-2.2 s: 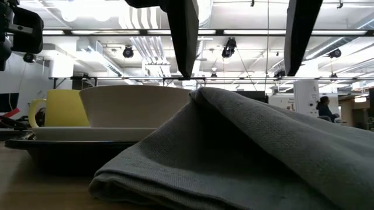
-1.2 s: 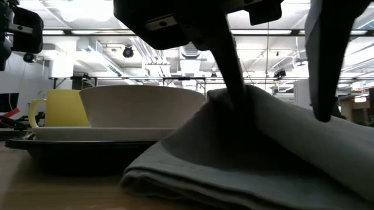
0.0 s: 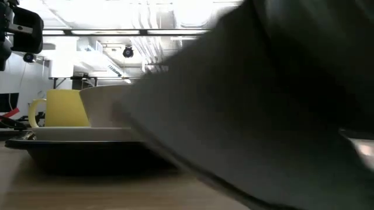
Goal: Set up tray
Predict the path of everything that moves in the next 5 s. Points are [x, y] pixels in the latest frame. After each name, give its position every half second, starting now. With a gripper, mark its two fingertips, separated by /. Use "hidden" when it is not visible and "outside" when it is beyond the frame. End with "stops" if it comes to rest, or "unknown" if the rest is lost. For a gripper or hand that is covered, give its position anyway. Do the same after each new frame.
gray cloth napkin: [269, 105] [252, 57] [234, 10] [232, 0] [224, 0] [203, 0] [196, 0] [195, 0] [191, 7] [199, 29] [224, 59]
robot's left gripper: outside outside outside [57, 32]/[35, 26] [56, 39]/[33, 34] [56, 41]/[33, 37] [56, 45]/[33, 41] [56, 47]/[33, 43] stops
robot's right gripper: [290, 6]/[290, 6] outside outside outside outside outside outside outside outside [201, 6]/[201, 6] [229, 21]/[229, 21]

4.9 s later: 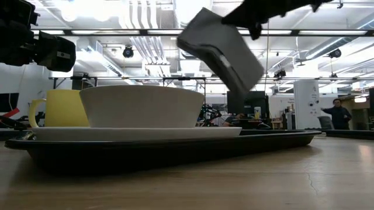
gray cloth napkin: [221, 54] [238, 80] [256, 106] [252, 118] [248, 121] [254, 126] [255, 130] [250, 130] [245, 130] stops
black tray: [162, 151] [162, 151] [162, 151] [162, 151] [162, 151] [162, 151] [160, 151] [153, 151] [146, 151] stops
white plate: [137, 134] [137, 134] [137, 134] [137, 134] [137, 134] [137, 134] [134, 134] [128, 134] [121, 134] stops
white bowl: [142, 109] [142, 109] [142, 109] [142, 109] [142, 109] [142, 109] [140, 109] [134, 109] [129, 109] stops
yellow mug: [64, 113] [64, 113] [64, 113] [64, 113] [64, 113] [64, 113] [62, 113] [56, 113] [51, 113] stops
robot's right gripper: [221, 22]/[221, 22] [254, 32]/[254, 32] [242, 75]/[242, 75] [231, 97]/[231, 97] [227, 107]/[227, 108] [233, 102]/[235, 102] [272, 116]/[263, 117] [257, 134]/[247, 130] [240, 140]/[232, 135] [248, 89]/[241, 87] [256, 62]/[256, 63]

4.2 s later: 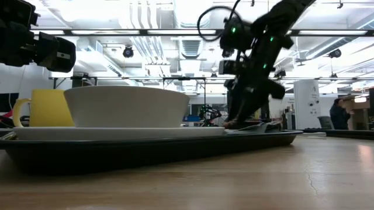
gray-handled utensil: hidden hidden hidden hidden hidden hidden hidden [255, 128] [253, 112] [251, 103] [245, 104]
robot's right gripper: [237, 124]/[231, 120] [250, 63]/[247, 63] [259, 75]/[262, 77] [265, 101]/[270, 102] [260, 119]/[267, 119] [262, 136]/[269, 135] [263, 141]/[269, 140] [268, 137]/[268, 137] [256, 113]/[256, 113] [256, 104]/[257, 104] [256, 104]/[257, 105]

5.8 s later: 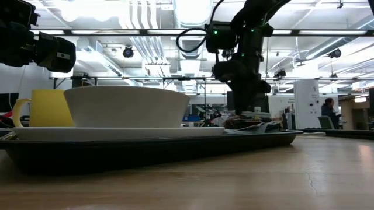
gray-handled utensil: [235, 113] [229, 127] stops
robot's right gripper: [239, 115]/[240, 115] [236, 129]/[236, 129] [237, 131]/[238, 131] [233, 124]/[240, 125] [230, 95]/[236, 97] [250, 90]/[255, 92] [260, 100]/[264, 101] [259, 110]/[262, 111] [258, 110]/[260, 111] [251, 119]/[253, 120] [250, 122]/[250, 123]

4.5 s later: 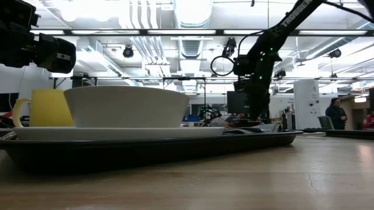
green-handled utensil: hidden hidden hidden hidden hidden [255, 109] [254, 106] [254, 103] [252, 101] [248, 98] [240, 96]
robot's right gripper: [251, 119]/[253, 120] [250, 122]/[250, 123] [251, 135]/[250, 136] [253, 137]/[252, 136] [251, 129]/[250, 128] [246, 109]/[246, 108] [244, 106]/[243, 106] [240, 102]/[239, 102] [243, 102]/[242, 102] [244, 100]/[243, 100] [235, 97]/[232, 97]

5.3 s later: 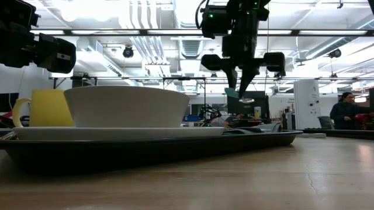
green-handled utensil: [238, 96] [217, 89] [195, 76] [195, 81] [208, 101] [220, 120] [221, 128] [221, 132] stops
robot's right gripper: [238, 98]/[234, 98] [225, 94]/[222, 94] [200, 82]/[197, 80] [186, 69]/[184, 66] [206, 105]/[203, 104] [227, 125]/[225, 125] [229, 129]/[227, 128] [228, 140]/[224, 140] [228, 136]/[225, 136] [231, 136]/[222, 135] [227, 125]/[214, 124]

